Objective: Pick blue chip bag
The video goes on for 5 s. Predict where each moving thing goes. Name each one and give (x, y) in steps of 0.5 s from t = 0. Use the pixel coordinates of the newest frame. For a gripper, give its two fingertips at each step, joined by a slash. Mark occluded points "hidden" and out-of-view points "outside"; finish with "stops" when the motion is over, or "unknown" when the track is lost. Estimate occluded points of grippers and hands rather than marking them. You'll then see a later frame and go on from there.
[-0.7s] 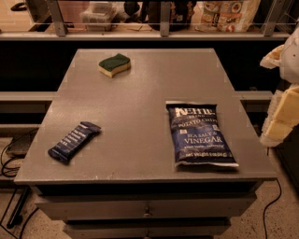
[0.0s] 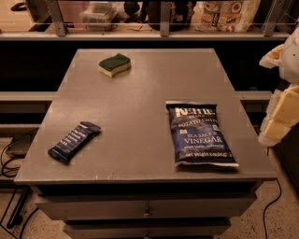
robot gripper: (264, 141)/(261, 63) (239, 145)/(240, 75) (213, 148)/(220, 88) (195, 149)/(204, 99) (191, 145)/(199, 109) (197, 129)/(201, 114) (200, 122)/(202, 117) (199, 134)/(206, 101) (197, 145)/(209, 85) (187, 150)/(198, 97) (182, 155)/(190, 115)

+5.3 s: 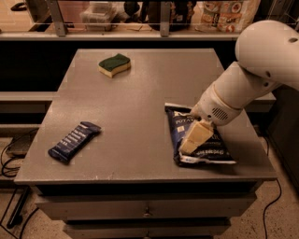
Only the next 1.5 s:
blue chip bag: (198, 135) (202, 125) (214, 102) (226, 71)
robot gripper: (183, 151)/(190, 118) (188, 135)/(194, 111) (199, 111)/(206, 85) (208, 81)/(216, 51)

